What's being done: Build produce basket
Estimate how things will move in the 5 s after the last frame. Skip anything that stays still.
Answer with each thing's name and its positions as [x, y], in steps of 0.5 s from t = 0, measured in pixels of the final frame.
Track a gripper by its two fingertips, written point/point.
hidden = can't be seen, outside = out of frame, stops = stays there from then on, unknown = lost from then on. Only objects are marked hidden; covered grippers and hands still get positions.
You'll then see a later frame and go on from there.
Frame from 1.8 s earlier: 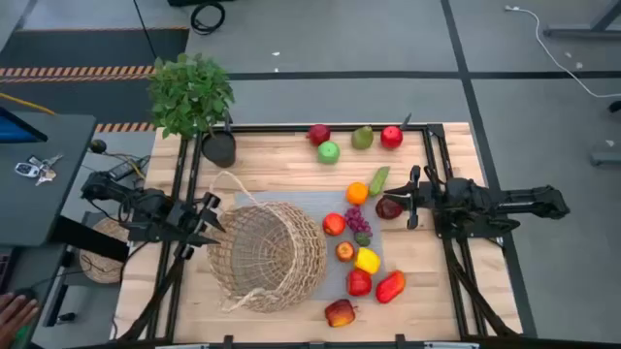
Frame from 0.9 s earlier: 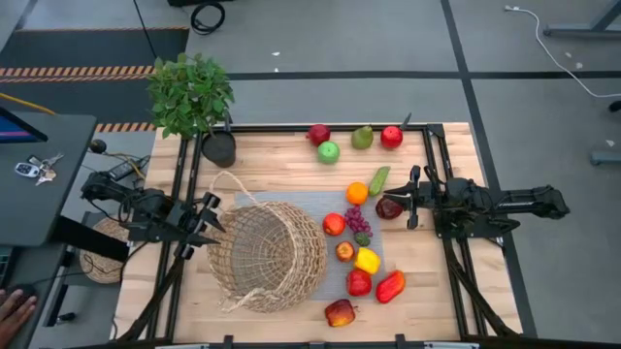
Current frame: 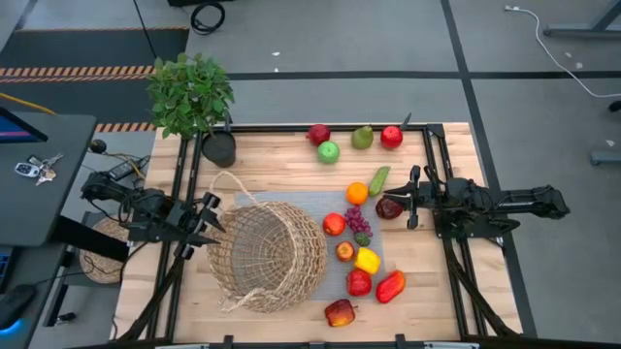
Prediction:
right gripper: [383, 192]/[383, 196] [383, 192]/[383, 196] [383, 192]/[383, 196] [385, 188]/[385, 192] [392, 174]/[391, 177] [387, 173]/[386, 177] [376, 176]/[375, 184] [364, 180]/[362, 195] [359, 181]/[356, 203] [359, 181]/[355, 204] [358, 176]/[354, 197]

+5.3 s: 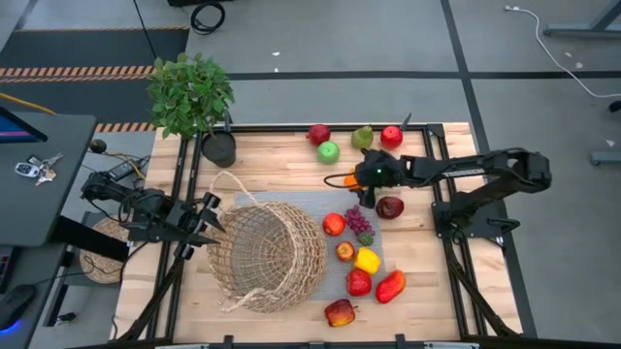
orange: [355, 181] [350, 171] [344, 161] [339, 155] [337, 167] [335, 177] [336, 177] [340, 176] [341, 178] [341, 179] [334, 183]
right gripper: [356, 171]/[352, 191] [348, 161]/[349, 181] [341, 152]/[347, 171] [335, 147]/[343, 165] [338, 159]/[333, 176] [340, 168]/[326, 185] [343, 167]/[332, 184] [346, 164]/[338, 185] [346, 166]/[339, 188] [346, 166]/[339, 190] [339, 170]/[331, 195]

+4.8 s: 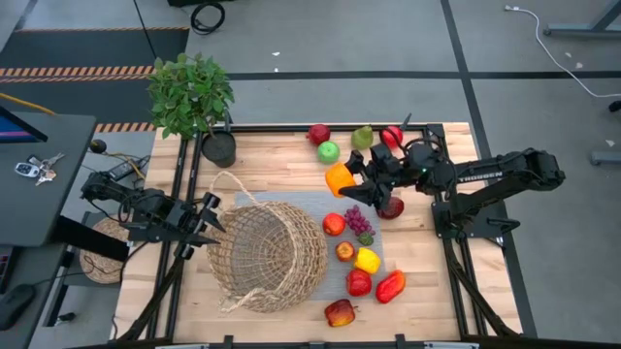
orange: [341, 179] [324, 188] [307, 196] [290, 205] [262, 229] [248, 242] [252, 235] [256, 217] [255, 210] [255, 208] [259, 206]
left gripper: [226, 232]/[220, 243] [226, 232]/[220, 243] [226, 232]/[220, 243] [226, 232]/[220, 243] [226, 232]/[220, 243] [226, 232]/[220, 243] [226, 232]/[220, 243] [224, 232]/[218, 242] [218, 235]/[211, 245] [204, 248]/[196, 256] [200, 252]/[192, 259]
right gripper: [346, 167]/[339, 191] [328, 174]/[321, 200] [310, 182]/[302, 209] [292, 190]/[284, 218] [263, 213]/[256, 245] [247, 226]/[244, 259] [251, 220]/[250, 253] [253, 201]/[253, 235] [253, 194]/[251, 227] [253, 192]/[250, 225] [257, 190]/[254, 223]

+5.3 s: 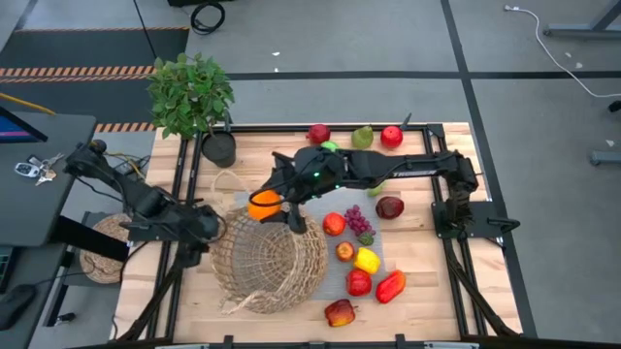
orange: [265, 205] [274, 200] [269, 209] [264, 216] [261, 219] [261, 221] [262, 219] [262, 216] [264, 219] [265, 224] [265, 227]
woven basket: [269, 259] [290, 254] [288, 249] stops
red-orange apple: [334, 224] [344, 219] stops
left gripper: [208, 247]/[200, 254] [242, 214]/[238, 227] [235, 203]/[234, 214] [228, 198]/[228, 207] [227, 209]/[226, 219] [231, 215]/[229, 229] [237, 210]/[237, 231] [247, 206]/[248, 231] [259, 208]/[258, 233] [268, 213]/[264, 236] [270, 215]/[265, 238]
right gripper: [263, 189]/[260, 221] [272, 184]/[269, 216] [268, 193]/[265, 226] [264, 200]/[259, 233] [262, 203]/[256, 236] [263, 205]/[256, 237] [264, 204]/[256, 234] [266, 201]/[256, 230] [268, 205]/[257, 233] [268, 209]/[259, 236] [267, 210]/[262, 235]

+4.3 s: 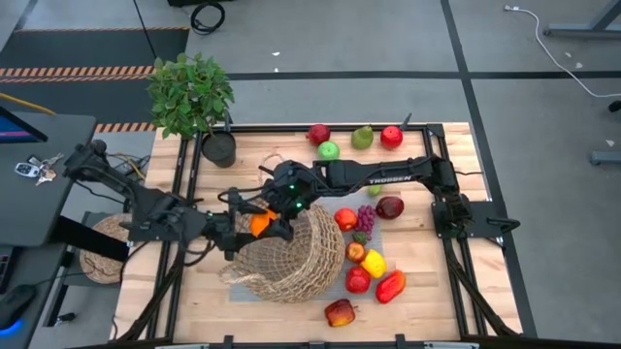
orange: [265, 223] [265, 226] [265, 228] [265, 231] [272, 224] [278, 217] [286, 222] [294, 229] [302, 237] [306, 230] [309, 226]
left gripper: [268, 211]/[264, 236] [269, 214]/[265, 238] [271, 217]/[265, 239] [273, 220]/[266, 241] [279, 215]/[272, 235] [285, 210]/[278, 228] [293, 214]/[287, 236] [301, 221]/[296, 248] [309, 227]/[305, 260] [306, 223]/[297, 259] [294, 212]/[287, 246]
right gripper: [269, 208]/[258, 237] [268, 210]/[261, 236] [267, 211]/[263, 235] [266, 212]/[266, 234] [291, 206]/[291, 232] [317, 199]/[317, 230] [328, 197]/[326, 228] [335, 195]/[332, 225] [343, 194]/[337, 222] stops

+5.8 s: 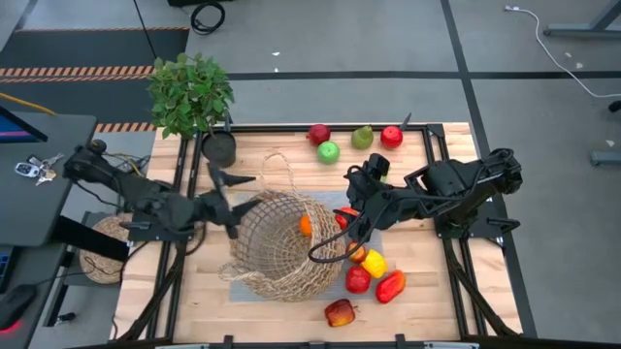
left gripper: [256, 178]/[263, 200] [236, 186]/[239, 205] [234, 196]/[236, 213] [235, 206]/[235, 218] [235, 215]/[234, 222] [236, 217]/[236, 221] [240, 213]/[240, 216] stops
right gripper: [344, 192]/[338, 220] [346, 197]/[347, 228] [361, 188]/[356, 219] [368, 176]/[362, 203] [369, 164]/[364, 189] [364, 158]/[360, 183] [364, 148]/[359, 173] [371, 137]/[363, 158] [368, 131]/[358, 150] [359, 128]/[357, 145] [352, 127]/[359, 144]

